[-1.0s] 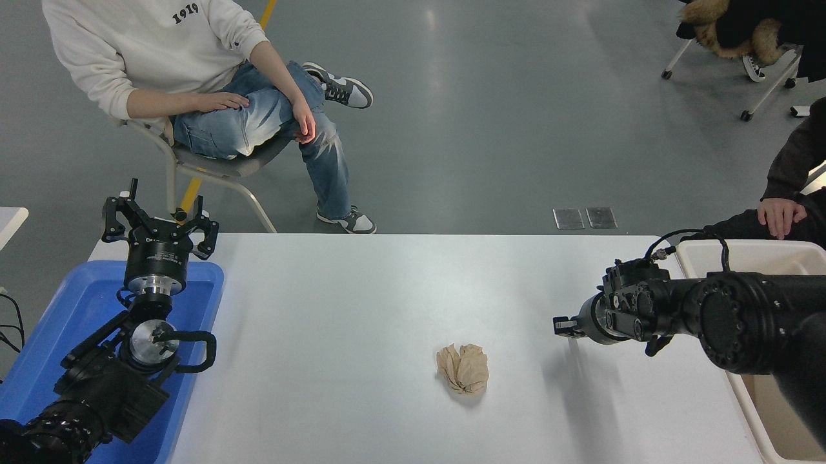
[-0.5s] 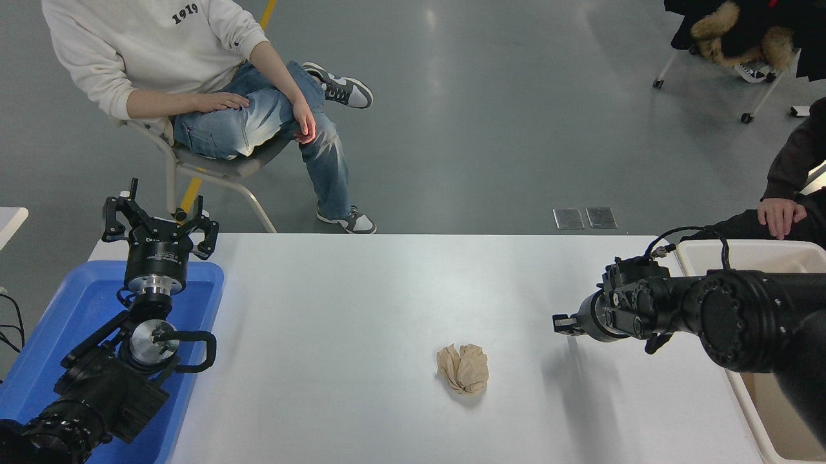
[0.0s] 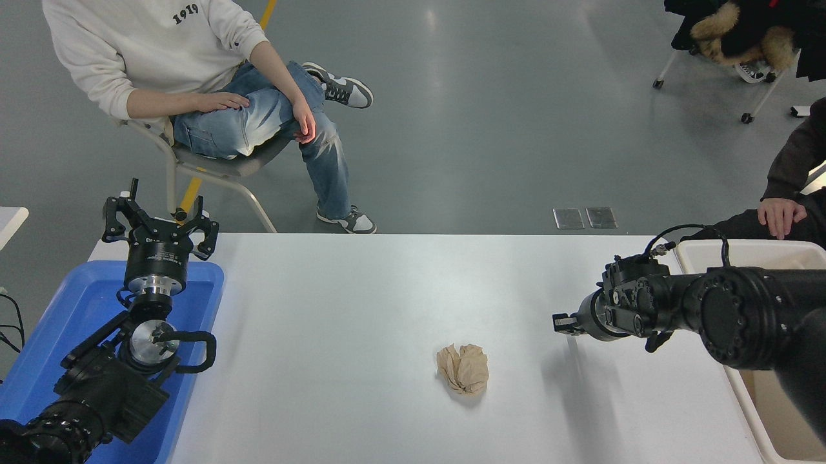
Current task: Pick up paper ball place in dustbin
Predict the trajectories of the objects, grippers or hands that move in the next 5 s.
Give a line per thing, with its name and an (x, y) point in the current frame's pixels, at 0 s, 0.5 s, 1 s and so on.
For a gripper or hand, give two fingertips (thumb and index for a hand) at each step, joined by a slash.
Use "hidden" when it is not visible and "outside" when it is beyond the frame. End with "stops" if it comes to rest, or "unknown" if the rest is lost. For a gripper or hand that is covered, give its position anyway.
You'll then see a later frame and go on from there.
crumpled brown paper ball: (463, 370) (463, 370) (463, 370) (463, 370) (463, 370) (463, 370) (463, 370) (461, 370) (457, 364) (473, 316) (542, 247)
hand of person in black: (801, 217)/(786, 236) (801, 217)/(785, 236) (801, 215)/(785, 235) (802, 215)/(787, 236) (803, 219)/(787, 240) outside (801, 217)/(786, 236) (801, 216)/(786, 236) (789, 202)/(771, 218) (732, 146)/(707, 138) outside
robot's right gripper: (575, 326)/(575, 326) (562, 285)/(614, 285) (583, 232)/(651, 237) (529, 253)/(602, 246) (443, 259)/(503, 257) (438, 311)/(489, 317) (440, 355)/(487, 364) (459, 367)/(477, 370) (465, 367)/(465, 367) (484, 304)/(484, 304) (550, 243)/(550, 243)

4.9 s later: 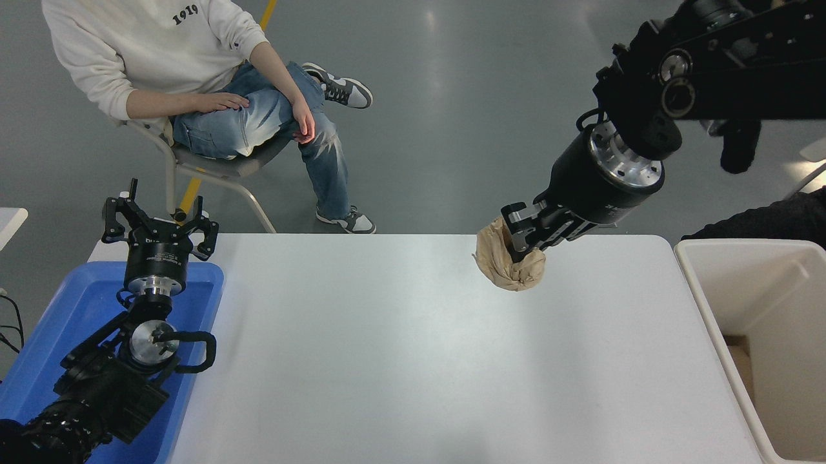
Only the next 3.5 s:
crumpled brown paper ball: (510, 255) (719, 203) (804, 243) (759, 317) (739, 352) hidden hidden hidden
left hand of person in white: (236, 94)/(249, 103) (235, 95)/(248, 104) (237, 93)/(250, 102) (236, 93)/(249, 102) (232, 90)/(245, 98) (221, 97)/(235, 105) (208, 110)/(222, 118) (200, 113)/(214, 124)
right hand of person in white: (301, 134)/(306, 143) (301, 134)/(306, 143) (302, 133)/(307, 142) (300, 135)/(305, 144) (299, 137)/(305, 147) (291, 144)/(295, 156) (281, 156)/(287, 167) (280, 153)/(298, 157)
robot's right gripper: (530, 248)/(530, 248) (753, 193)/(753, 193) (823, 244)/(823, 244) (770, 321)/(770, 321) (742, 323)/(793, 353) (741, 254)/(800, 270) (616, 246)/(673, 249) (546, 286)/(609, 282)

